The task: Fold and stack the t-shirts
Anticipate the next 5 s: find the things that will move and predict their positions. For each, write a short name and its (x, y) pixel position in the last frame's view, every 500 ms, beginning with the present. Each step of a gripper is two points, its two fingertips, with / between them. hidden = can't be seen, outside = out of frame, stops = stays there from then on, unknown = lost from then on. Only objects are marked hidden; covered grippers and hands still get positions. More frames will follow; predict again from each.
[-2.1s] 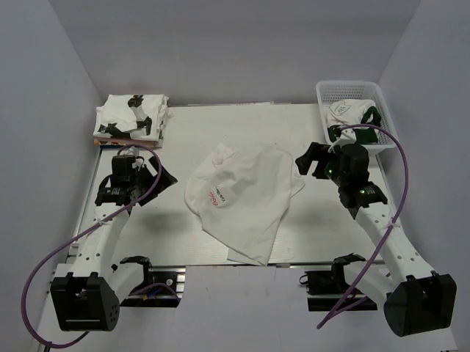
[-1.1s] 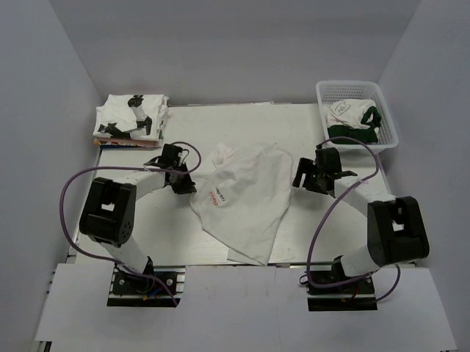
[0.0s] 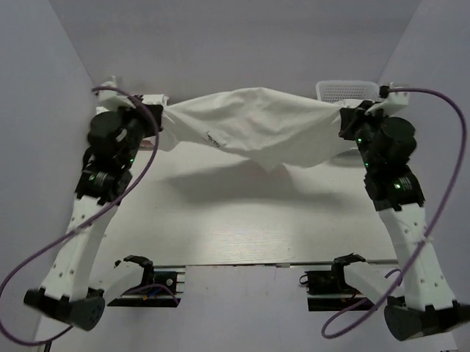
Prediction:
white Coca-Cola t-shirt: (253, 127) (239, 152) (246, 209) (242, 210) (242, 210) (242, 211) (240, 211) (234, 198) (234, 197) (233, 195) (230, 188)
robot's left gripper: (160, 105)/(160, 105) (72, 76)/(72, 76) (142, 167)/(163, 152) (161, 181)/(181, 167) (169, 199)/(189, 186) (165, 197)/(185, 183) (157, 186)/(178, 171) (152, 183)/(175, 170) (186, 166)/(206, 157) (203, 141)/(222, 135) (203, 115)/(221, 112)
robot's right gripper: (344, 108)/(344, 108) (402, 101)/(402, 101) (311, 143)/(315, 143) (292, 164)/(313, 164) (281, 239)/(301, 237) (285, 245)/(285, 245) (235, 158)/(235, 158) (212, 112)/(230, 109) (256, 146)/(278, 147) (283, 195)/(305, 199) (281, 192)/(302, 193)

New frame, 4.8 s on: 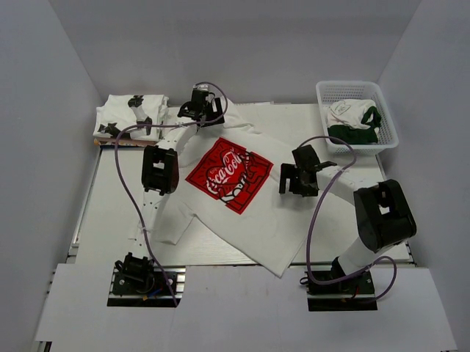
white Coca-Cola t-shirt: (232, 191) (228, 185) (228, 185) (228, 180) (233, 176) (242, 175) (242, 175) (242, 175) (243, 174) (244, 174) (246, 180)
robot's left gripper: (203, 124)/(221, 120) (201, 111)/(220, 109) (179, 117)/(201, 111) (181, 165)/(200, 157) (193, 194)/(213, 183) (178, 193)/(200, 181) (171, 265)/(194, 253) (180, 270)/(191, 265) (192, 257)/(192, 257) (205, 239)/(205, 239) (202, 253)/(202, 253)
robot's right gripper: (281, 192)/(302, 194) (283, 192)/(304, 193) (283, 190)/(304, 193) (279, 155)/(299, 159) (279, 140)/(297, 143) (275, 143)/(296, 144) (285, 167)/(305, 173) (298, 181)/(317, 190) (308, 204)/(328, 215) (325, 210)/(325, 210) (328, 219)/(328, 219)

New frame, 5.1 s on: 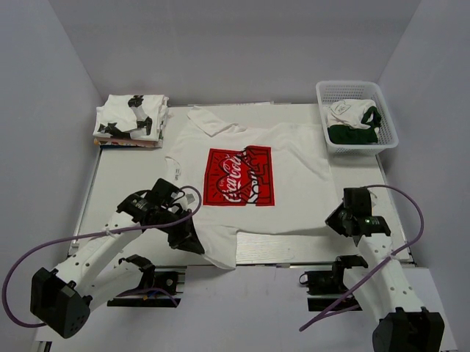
white Coca-Cola t-shirt: (246, 182) (248, 182) (248, 173) (248, 161) (246, 158) (246, 158) (246, 175) (246, 197) stops
robot's left gripper: (204, 252)/(204, 252) (215, 231)/(215, 231) (219, 179)/(219, 179) (206, 135)/(206, 135) (190, 130)/(211, 126) (183, 177)/(204, 171) (180, 198)/(199, 188) (164, 229)/(185, 215) (167, 157)/(188, 146) (164, 154)/(182, 148) (177, 147)/(177, 147)
robot's right gripper: (329, 222)/(329, 222) (330, 225)/(330, 225) (328, 196)/(328, 196) (328, 169)/(328, 169) (315, 156)/(335, 167) (305, 171)/(324, 180) (306, 183)/(324, 193) (312, 205)/(332, 216) (318, 164)/(338, 175) (320, 153)/(340, 164) (320, 156)/(341, 167)

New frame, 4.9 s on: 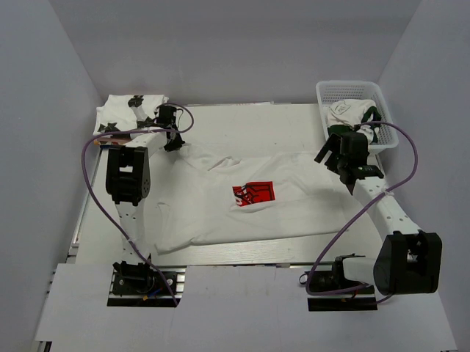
white Coca-Cola t-shirt: (246, 197) (246, 197) (246, 197) (246, 197) (246, 197) (246, 201) (249, 207) (250, 210) stops
robot's left gripper: (177, 148)/(178, 148) (179, 141)/(179, 141) (182, 139)/(182, 139) (183, 143)/(183, 143) (184, 148)/(184, 148) (178, 158)/(178, 158) (172, 186)/(172, 186) (177, 216)/(177, 216) (165, 247)/(185, 230) (171, 213)/(189, 198) (172, 199)/(184, 190)
robot's right gripper: (320, 155)/(341, 166) (317, 144)/(338, 153) (302, 138)/(321, 147) (301, 145)/(316, 153) (307, 151)/(310, 152) (315, 161)/(315, 161) (322, 162)/(322, 162) (323, 169)/(323, 169) (319, 178)/(337, 186) (310, 164)/(332, 171) (314, 168)/(335, 171)

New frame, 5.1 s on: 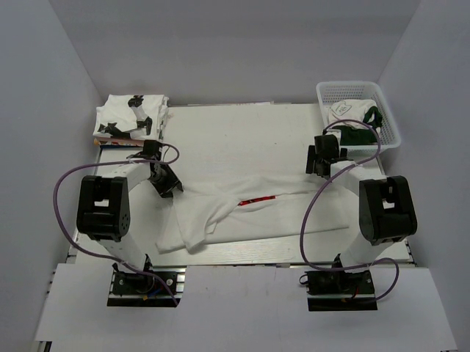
white Coca-Cola t-shirt: (250, 212) (251, 204) (250, 199) (250, 199) (251, 195) (253, 190) (234, 174) stops
robot's left gripper: (175, 196)/(182, 190) (174, 182)/(174, 182) (172, 171)/(173, 170) (157, 167)/(175, 154) (191, 213)/(209, 200) (197, 184)/(215, 172) (223, 118)/(236, 108) (227, 112)/(238, 103) (203, 53)/(223, 47) (196, 190)/(213, 182) (190, 246)/(208, 235)
robot's right gripper: (315, 169)/(335, 171) (331, 170)/(331, 170) (329, 165)/(337, 168) (324, 159)/(345, 167) (296, 170)/(315, 175) (287, 184)/(306, 190) (245, 249)/(260, 241) (241, 261)/(252, 245) (234, 230)/(249, 215) (253, 225)/(273, 220) (256, 243)/(275, 241)

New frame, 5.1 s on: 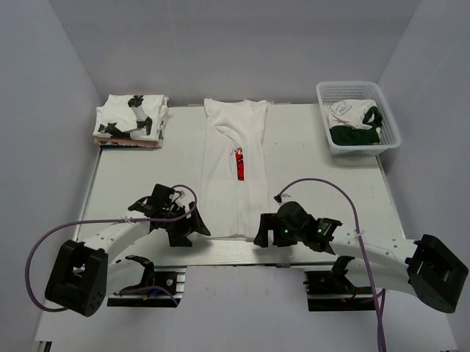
white Coca-Cola t-shirt: (234, 171) (234, 170) (234, 165) (235, 148) (236, 143) (236, 141) (236, 141) (236, 141) (236, 141) (236, 150) (236, 161)
robot's left gripper: (192, 244)/(209, 234) (200, 237)/(200, 237) (204, 211)/(204, 211) (212, 161)/(212, 161) (213, 138)/(213, 138) (211, 137)/(211, 137) (197, 139)/(214, 130) (192, 179)/(210, 170) (205, 179)/(206, 178) (205, 185)/(205, 185) (202, 183)/(202, 183)
robot's right gripper: (254, 242)/(273, 240) (262, 236)/(268, 236) (258, 224)/(258, 224) (261, 172)/(261, 172) (266, 149)/(266, 149) (259, 138)/(259, 138) (250, 136)/(269, 137) (257, 172)/(276, 174) (256, 179)/(266, 181) (267, 188)/(267, 188) (273, 197)/(273, 197)

